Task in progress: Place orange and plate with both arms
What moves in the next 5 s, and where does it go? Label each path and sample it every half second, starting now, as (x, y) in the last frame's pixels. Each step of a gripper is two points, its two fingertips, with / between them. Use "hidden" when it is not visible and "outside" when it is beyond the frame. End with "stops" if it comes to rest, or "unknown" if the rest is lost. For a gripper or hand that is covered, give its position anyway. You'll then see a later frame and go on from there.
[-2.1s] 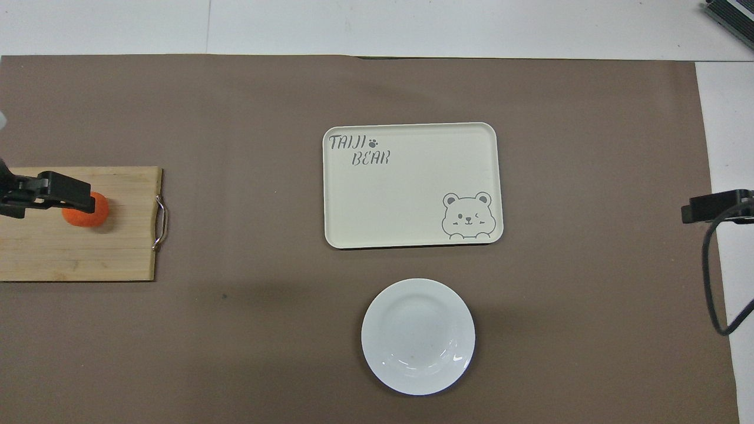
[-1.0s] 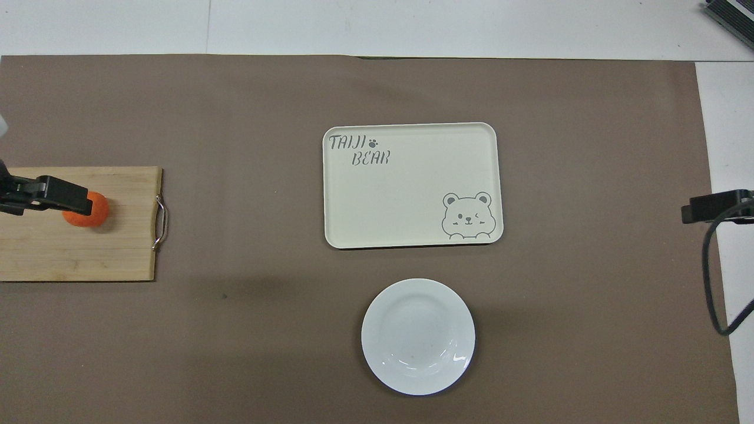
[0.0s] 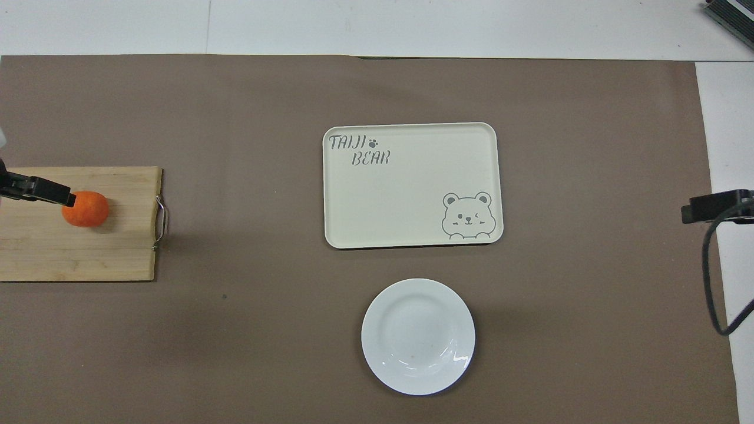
orange: (86, 208) (86, 208) (86, 208) (86, 208) (81, 202) (70, 190) (74, 190) (99, 198) (160, 215) (259, 248) hidden
robot's left gripper: (67, 200)/(17, 194) (79, 206)/(34, 200) (93, 211)/(51, 205) (107, 214)/(71, 210) (103, 211)/(71, 209) (94, 193)/(58, 195) (106, 189)/(62, 192) (126, 200)/(81, 201) (185, 222)/(138, 214) (275, 259)/(234, 237) (365, 295)/(332, 270)

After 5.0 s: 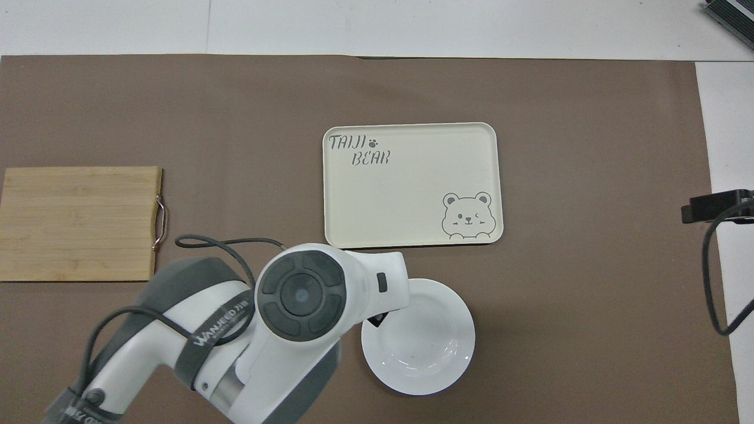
robot's left gripper: (363, 294)/(330, 268) (409, 321)/(379, 300) (430, 334)/(395, 309) (409, 319)/(368, 294) (329, 255)/(277, 241) (232, 206)/(173, 205) (160, 186)/(100, 193) (108, 176)/(45, 183) (85, 182)/(23, 187) (77, 193)/(12, 195) (79, 202)/(14, 205)
robot's right gripper: outside/(688, 214) outside/(688, 214) outside/(688, 215) outside/(689, 220) (718, 236)/(659, 242) (590, 258)/(553, 255) (529, 279)/(505, 273) (481, 300)/(460, 296) (478, 314)/(460, 313) (472, 328)/(455, 326) (457, 331)/(443, 330)

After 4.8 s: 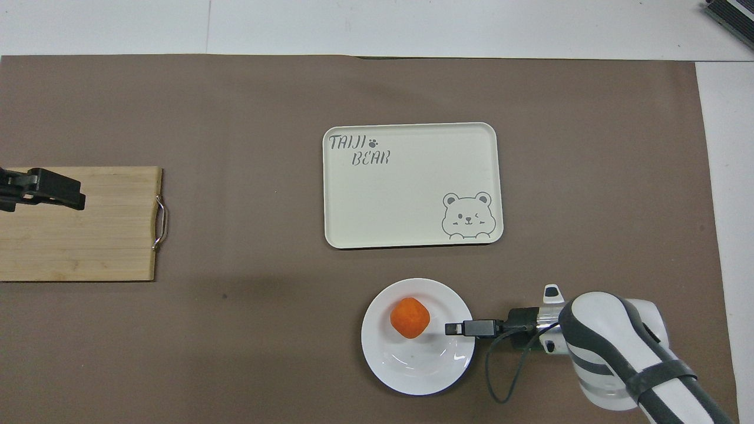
orange: (409, 317) (405, 312) (398, 304) (384, 264) (389, 213) (391, 174) (385, 170) (384, 177) stops
white plate: (418, 336) (416, 334) (414, 321) (406, 280) (412, 228) (413, 190) (406, 184) stops
robot's right gripper: (463, 331)/(446, 329) (450, 330)/(443, 330) (446, 315)/(445, 315) (440, 277)/(439, 278) (449, 228)/(447, 228) (446, 181)/(445, 180) (436, 187)/(435, 186) (440, 191)/(432, 188) (477, 175)/(450, 170) (554, 184)/(514, 183) (651, 226)/(600, 224)

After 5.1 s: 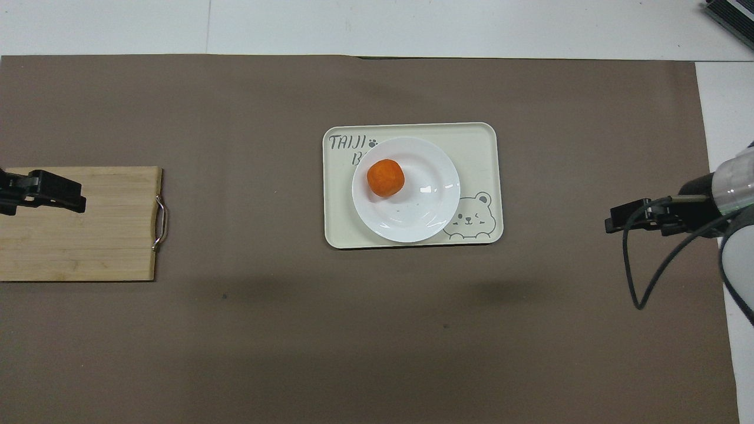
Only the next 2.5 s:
robot's right gripper: (661, 229)/(609, 226) (739, 219)/(677, 214) outside/(711, 223) outside/(688, 228) outside/(688, 225) outside/(691, 222)

